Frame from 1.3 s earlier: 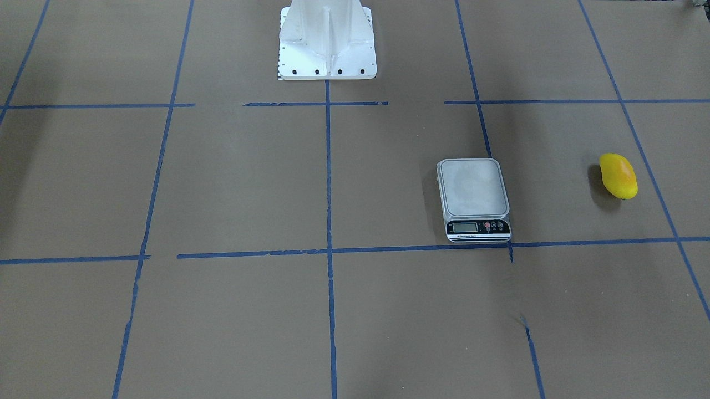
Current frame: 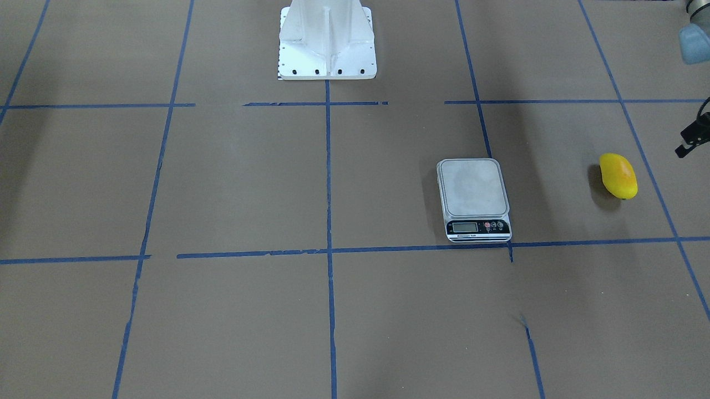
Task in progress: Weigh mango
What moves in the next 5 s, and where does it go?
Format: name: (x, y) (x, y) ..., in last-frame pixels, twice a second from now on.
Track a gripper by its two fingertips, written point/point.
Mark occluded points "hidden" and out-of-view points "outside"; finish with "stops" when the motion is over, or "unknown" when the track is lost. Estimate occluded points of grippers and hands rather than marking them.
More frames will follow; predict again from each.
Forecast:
yellow mango: (618, 176) (618, 176) (617, 174) (616, 172) (601, 171) (559, 174) (517, 176) (500, 180) (488, 185) (480, 188) (480, 188)
black robot gripper: outside (625, 165)/(663, 167) (617, 167)/(653, 169) (607, 170)/(642, 170) (587, 173)/(620, 171) (544, 176)/(577, 173) (502, 179)/(534, 175) (485, 182)/(518, 179) (474, 184)/(507, 184) (466, 186)/(499, 187) outside

